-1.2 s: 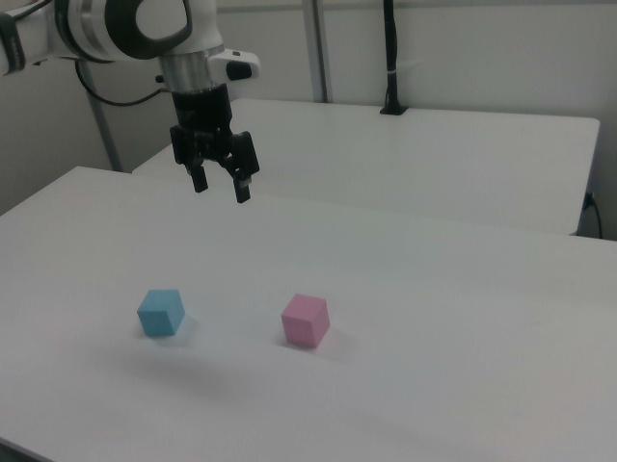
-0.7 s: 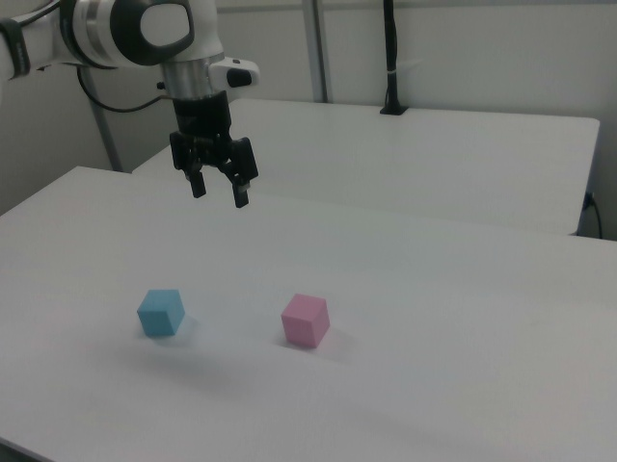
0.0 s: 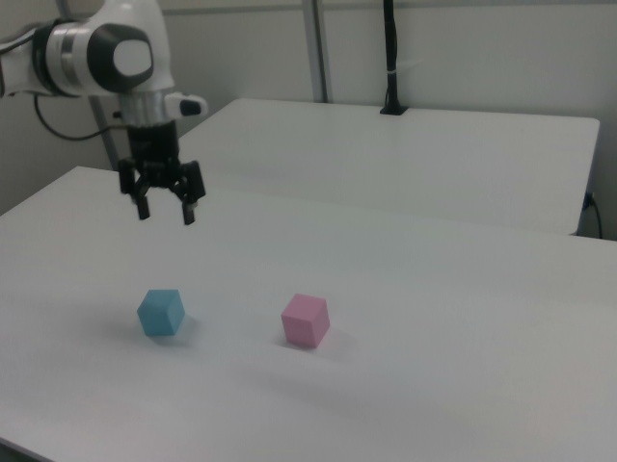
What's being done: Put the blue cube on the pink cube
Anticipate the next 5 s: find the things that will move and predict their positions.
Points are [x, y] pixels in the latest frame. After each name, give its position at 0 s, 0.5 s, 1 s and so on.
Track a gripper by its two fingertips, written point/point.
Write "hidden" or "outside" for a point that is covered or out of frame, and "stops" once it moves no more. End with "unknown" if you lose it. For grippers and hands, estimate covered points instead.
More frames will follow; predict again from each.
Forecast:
blue cube: [161, 313] [159, 313] [158, 313] [158, 312] [196, 261] [237, 269] [278, 285] [306, 295] [303, 294] stops
gripper: [189, 224]/[148, 220] [172, 277]/[130, 276] [176, 305]/[136, 307] [169, 311]/[144, 312] [203, 262]/[176, 261] [290, 270]/[262, 268] [322, 298]/[295, 296] [320, 297]/[293, 292] [315, 294]/[289, 287] [323, 290]/[280, 279] [264, 219]/[224, 211]

